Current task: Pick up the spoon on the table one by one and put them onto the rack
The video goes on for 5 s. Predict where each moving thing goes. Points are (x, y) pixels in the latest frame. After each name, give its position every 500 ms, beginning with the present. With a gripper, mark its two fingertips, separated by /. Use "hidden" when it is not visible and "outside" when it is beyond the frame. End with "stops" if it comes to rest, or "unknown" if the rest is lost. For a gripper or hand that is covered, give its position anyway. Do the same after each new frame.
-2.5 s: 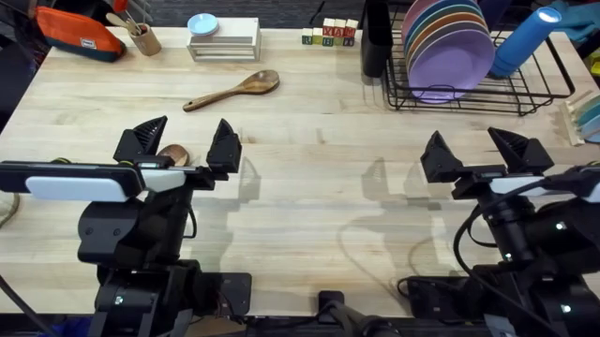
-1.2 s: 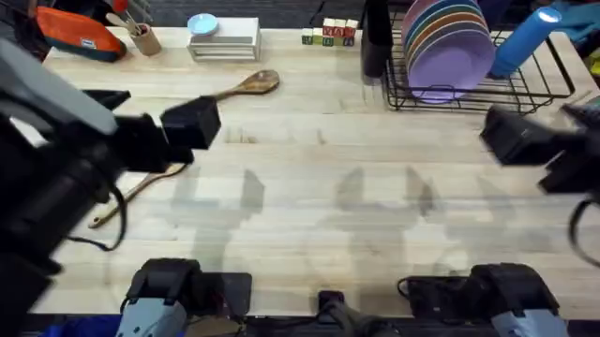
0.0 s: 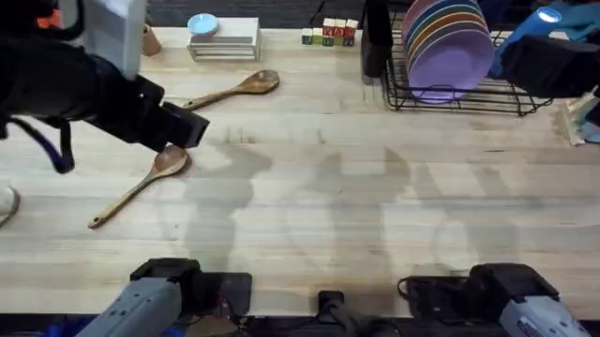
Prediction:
robot's left gripper: (125, 87)/(186, 119) (79, 107)/(144, 133) (78, 122)/(141, 149) (65, 143)/(122, 161) (99, 153)/(139, 169) (116, 164)/(152, 178) (126, 171)/(159, 184) (132, 177)/(164, 187) (132, 177)/(164, 186) (140, 177)/(155, 184) (149, 180)/(149, 180)
robot's right gripper: (515, 42)/(585, 45) (513, 44)/(586, 43) (513, 44)/(587, 42) (514, 43)/(587, 42) (513, 45)/(588, 41) (512, 46)/(589, 39) (511, 48)/(591, 37) (511, 48)/(591, 37) (511, 49)/(590, 38) (510, 50)/(591, 37) (507, 57)/(588, 41)

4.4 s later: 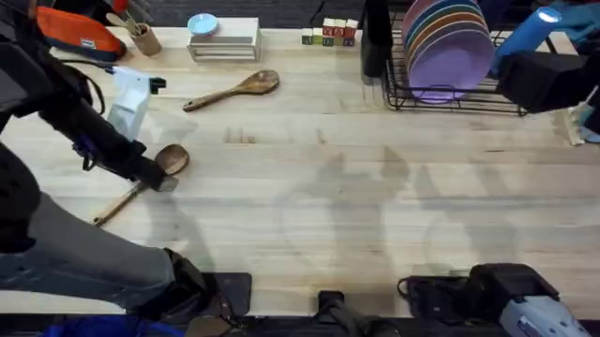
wooden spoon: (144, 183) (145, 183) (156, 157) (216, 91) (278, 48) (341, 19) (388, 2) (396, 9) (394, 19) (395, 21) (400, 21)
robot's left gripper: (138, 176)/(157, 185) (149, 180)/(149, 181) (158, 156)/(158, 156) (193, 96)/(193, 96) (321, 32)/(321, 32) outside outside outside (393, 28)/(393, 28) (387, 25)/(398, 34) (376, 30)/(402, 48)
robot's right gripper: (511, 49)/(590, 38) (508, 56)/(589, 40) (506, 60)/(589, 39) stops

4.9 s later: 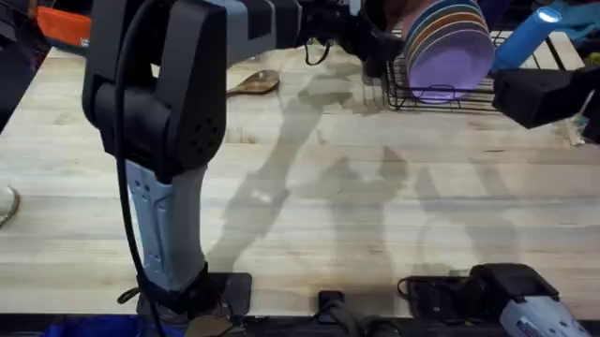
wooden spoon: (397, 22) (412, 21) stops
robot's left gripper: (377, 26)/(403, 45) (373, 32)/(400, 49) (307, 11)/(340, 20) (222, 10)/(258, 35) (185, 25)/(221, 58) (186, 21)/(220, 56) (211, 57)/(236, 85) (223, 85)/(244, 107) (224, 85)/(245, 106) (225, 86)/(246, 107) (234, 92)/(241, 99)

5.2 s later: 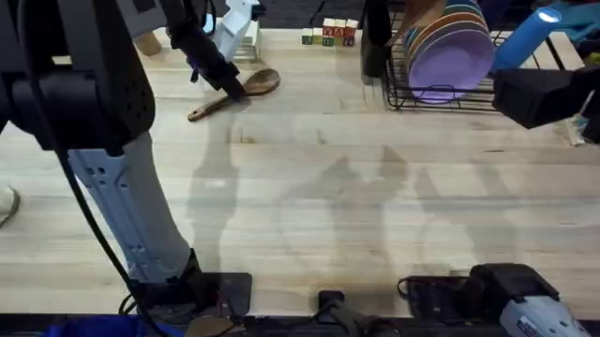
wooden spoon: (239, 93) (240, 93) (265, 92) (294, 48) (333, 8) hidden hidden hidden (392, 4) stops
robot's left gripper: (237, 94)/(239, 96) (239, 95)/(240, 96) (264, 92)/(264, 92) (290, 51)/(290, 51) outside outside outside outside outside outside (385, 6)/(385, 6)

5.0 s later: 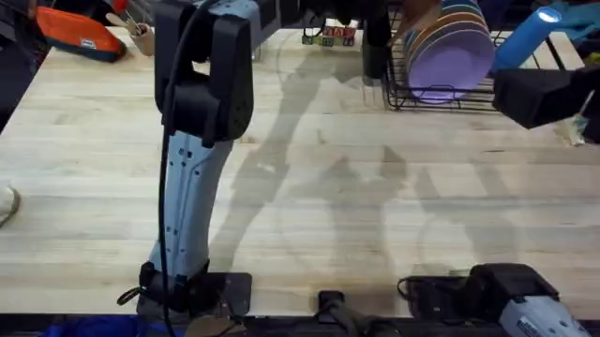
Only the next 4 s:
wooden spoon: (412, 22) (408, 27) (399, 37) stops
wooden spoon: (390, 7) (380, 12) (371, 17) stops
robot's left gripper: (385, 6)/(385, 6) (373, 12)/(396, 25) (371, 19)/(395, 30) (350, 13)/(378, 20) outside outside outside outside (171, 39)/(228, 66)
robot's right gripper: (505, 61)/(589, 38) (505, 61)/(589, 38) (505, 61)/(589, 38) (505, 61)/(589, 38) (505, 61)/(589, 38) (505, 61)/(589, 38) (505, 61)/(589, 38) (512, 48)/outside (512, 48)/outside

